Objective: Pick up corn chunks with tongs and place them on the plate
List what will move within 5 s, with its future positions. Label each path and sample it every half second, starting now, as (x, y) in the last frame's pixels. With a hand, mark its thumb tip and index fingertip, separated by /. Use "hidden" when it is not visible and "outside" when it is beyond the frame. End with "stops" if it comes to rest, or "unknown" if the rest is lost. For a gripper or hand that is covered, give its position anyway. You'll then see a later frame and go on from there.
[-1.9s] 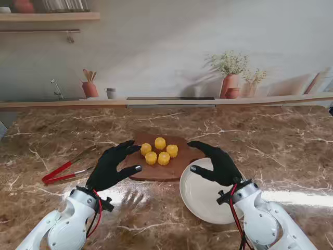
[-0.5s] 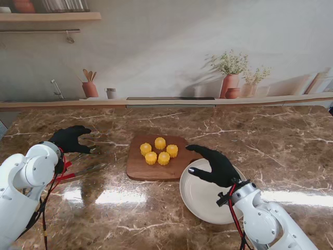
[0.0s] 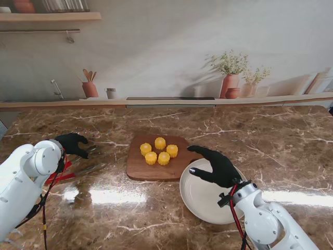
metal tongs with red handles: (73, 167) (73, 167) (74, 166) (79, 161) (110, 141) (160, 142) (181, 143) (183, 143) (180, 144) stops
left black-gloved robot hand: (87, 157)/(87, 142) (89, 158)/(89, 144) (88, 156)/(89, 147) (90, 145)/(88, 138) (113, 124)/(113, 118) (160, 120)/(159, 113) (182, 120)/(180, 113) (185, 121)/(184, 114) stops
right black-gloved robot hand: (190, 170)/(187, 148) (190, 172)/(186, 151) (189, 173)/(187, 152) (191, 171)/(188, 151) (188, 168)/(189, 143) (187, 163)/(194, 134) (185, 163)/(192, 134) (181, 165)/(187, 136) (175, 167)/(182, 136) (174, 168)/(180, 137) (175, 165)/(182, 138)

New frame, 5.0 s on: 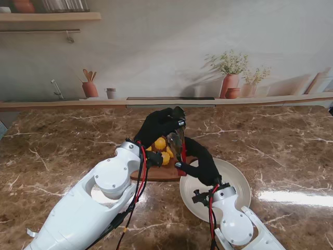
metal tongs with red handles: (178, 145) (178, 145) (178, 146) (179, 148) (179, 148) (180, 149) (183, 149) (192, 148) (199, 152) (199, 156) (197, 153)
left black-gloved robot hand: (184, 123)/(183, 115) (183, 123)/(181, 115) (181, 124)/(178, 116) (180, 125)/(177, 118) (180, 127)/(177, 118) (180, 128)/(177, 119) (175, 129)/(175, 116) (159, 138)/(159, 119) (143, 151)/(140, 129) (137, 160)/(135, 137) (136, 162)/(134, 140)
right black-gloved robot hand: (175, 165)/(182, 138) (176, 162)/(182, 139) (177, 161)/(183, 140) (177, 163)/(184, 141) (175, 165)/(183, 141) (176, 165)/(184, 144) (178, 164)/(187, 144) (189, 163)/(197, 143) (200, 167)/(206, 146) (203, 170)/(206, 149) (199, 166)/(202, 146)

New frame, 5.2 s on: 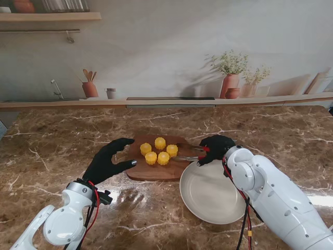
metal tongs with red handles: (195, 152) (192, 151) (191, 149) (191, 149) (200, 151) (220, 158) (230, 172) (226, 163) (204, 157) (188, 159) (183, 158)
yellow corn chunk: (172, 151) (172, 150) (172, 150) (172, 149) (180, 149) (199, 153) (210, 169) stops
right black-gloved robot hand: (198, 164)/(200, 144) (197, 161)/(199, 143) (198, 159)/(198, 142) (198, 159)/(198, 142) (206, 162)/(209, 145) (226, 172)/(230, 153) (236, 186)/(242, 168) (233, 177)/(237, 159) (210, 170)/(212, 150) (195, 170)/(195, 150) (190, 168)/(191, 149)

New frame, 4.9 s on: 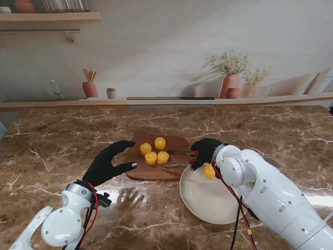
metal tongs with red handles: (184, 158) (181, 155) (200, 154) (232, 171) (245, 183) (243, 178) (204, 157) (183, 159) (173, 162) (168, 159) (170, 159)
yellow corn chunk: (163, 158) (163, 155) (181, 152) (214, 165) (227, 176) (234, 183) (237, 183) hidden hidden (238, 183) hidden
right black-gloved robot hand: (191, 169)/(191, 149) (188, 165)/(189, 147) (205, 166)/(209, 148) (237, 184)/(243, 167) (249, 197)/(257, 179) (248, 192)/(257, 172) (210, 172)/(213, 151) (189, 172)/(191, 151) (180, 174)/(182, 153) (173, 171)/(177, 152) (174, 170)/(179, 153)

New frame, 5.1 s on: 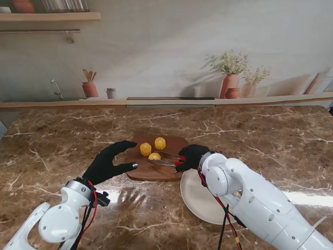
metal tongs with red handles: (170, 159) (186, 155) (204, 169) (207, 171) (200, 161) (190, 149) (184, 146) (179, 144) (178, 143) (184, 145) (208, 155)
yellow corn chunk: (155, 158) (169, 153) (188, 165) (194, 174) (196, 180) stops
yellow corn chunk: (160, 143) (160, 143) (160, 143) (160, 143) (160, 143) (160, 143) (160, 143) (160, 142) (162, 141) (168, 140) (191, 147)
right black-gloved robot hand: (174, 170)/(180, 154) (189, 167)/(195, 150) (208, 182)/(215, 165) (212, 184)/(218, 166) (203, 174)/(209, 154) (192, 161)/(198, 142) (187, 157)/(193, 139) (182, 154)/(187, 138) (181, 153)/(186, 138) (189, 155)/(193, 140) (212, 169)/(218, 152)

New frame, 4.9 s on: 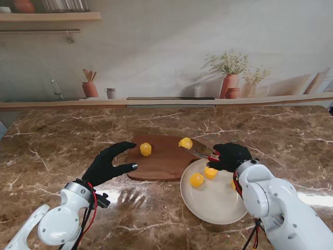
metal tongs with red handles: (203, 152) (231, 172) (217, 165) (202, 158) (189, 152) (176, 152) (172, 152) (166, 151) (162, 151) (165, 150) (175, 146)
yellow corn chunk: (186, 144) (213, 161) (216, 169) (220, 177) (223, 183) (223, 183) (223, 183) (223, 183) hidden hidden hidden
yellow corn chunk: (146, 149) (146, 149) (146, 149) (146, 149) (146, 149) (146, 149) (146, 149) (146, 149) (146, 148) (149, 148) (159, 143)
right black-gloved robot hand: (207, 165)/(213, 148) (233, 187)/(241, 170) (219, 179)/(226, 162) (206, 171)/(210, 152) (193, 165)/(196, 145) (182, 164)/(185, 145) (177, 163)/(181, 143) (171, 163)/(174, 143) (168, 162)/(169, 145) (170, 162)/(171, 145) (181, 158)/(183, 141)

